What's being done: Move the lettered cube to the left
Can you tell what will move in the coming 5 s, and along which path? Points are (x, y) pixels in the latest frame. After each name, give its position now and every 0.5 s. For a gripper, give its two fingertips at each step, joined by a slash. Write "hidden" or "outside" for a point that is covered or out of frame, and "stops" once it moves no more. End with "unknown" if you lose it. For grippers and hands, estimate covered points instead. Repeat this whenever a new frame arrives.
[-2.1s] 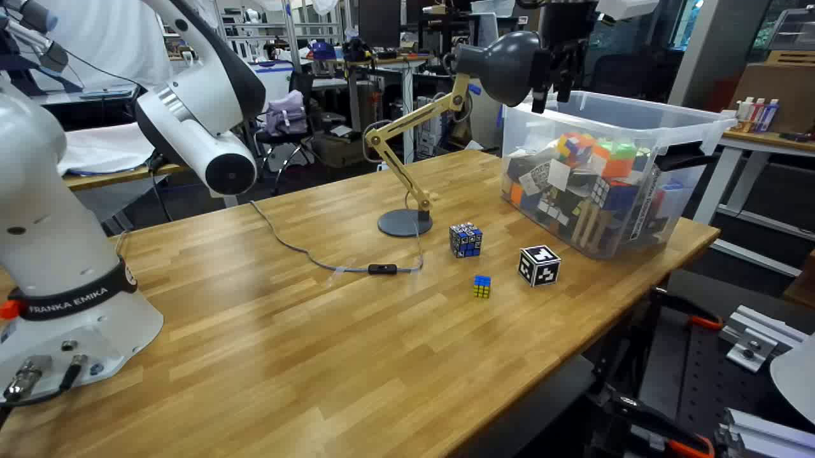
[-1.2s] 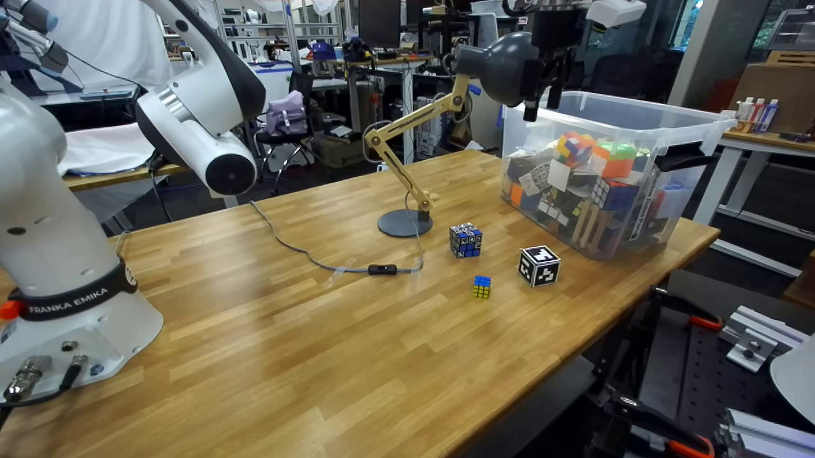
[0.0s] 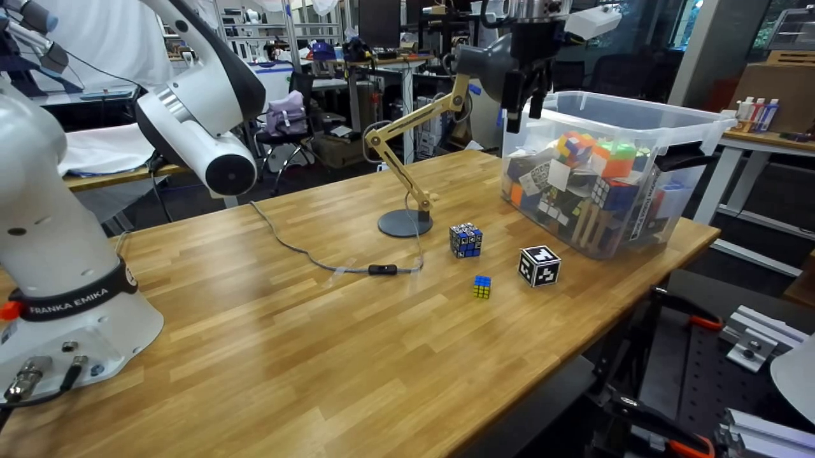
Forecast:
gripper: (532, 117)/(513, 131) (511, 144)/(483, 155) (508, 145)/(480, 156) (496, 167)/(473, 179) (485, 180)/(465, 193) (487, 180)/(464, 193) (477, 202)/(450, 213) (476, 204)/(449, 215) (479, 205)/(451, 216) (489, 209)/(460, 219) (481, 225)/(451, 234)

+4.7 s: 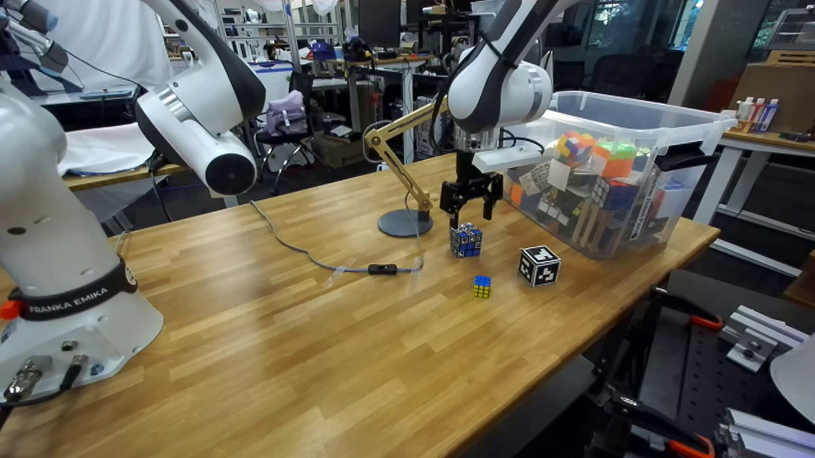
blue lettered Rubik's cube: (466, 240) (466, 240) (464, 240) (462, 235) (460, 234) (449, 235) (435, 237) (422, 241) (409, 247) (402, 253) (397, 262)
gripper: (486, 218)/(456, 227) (481, 228)/(452, 237) (473, 233)/(451, 240) (471, 229)/(451, 234) (469, 226)/(448, 233) (460, 217)/(440, 228) (438, 228)/(417, 241) (435, 227)/(414, 239) (419, 237)/(392, 243) (415, 244)/(386, 249) (412, 249)/(382, 253)

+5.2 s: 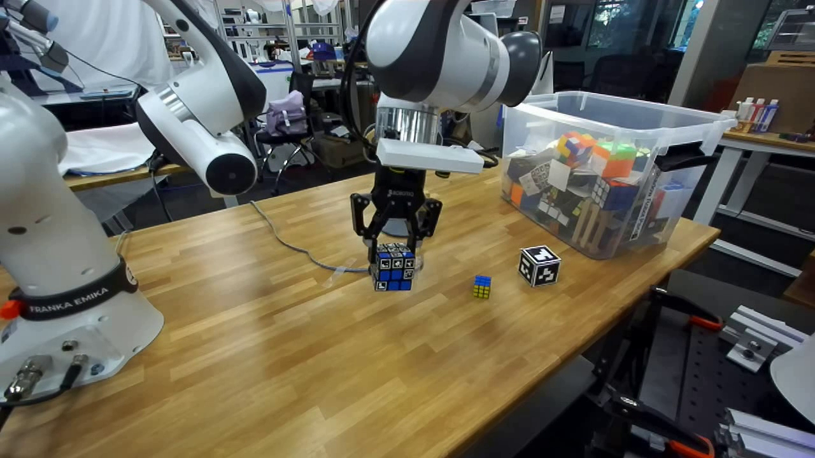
blue lettered Rubik's cube: (393, 267) (404, 281) (415, 296) (424, 310) (408, 315) (404, 319) stops
gripper: (408, 259)/(375, 261) (418, 276)/(382, 274) (424, 280)/(389, 278) (439, 302)/(407, 303) (424, 306)/(391, 307) (422, 304)/(381, 307) (412, 294)/(361, 297) (446, 265)/(396, 268) (558, 241)/(519, 244) (610, 221)/(576, 215) (610, 222)/(576, 216)

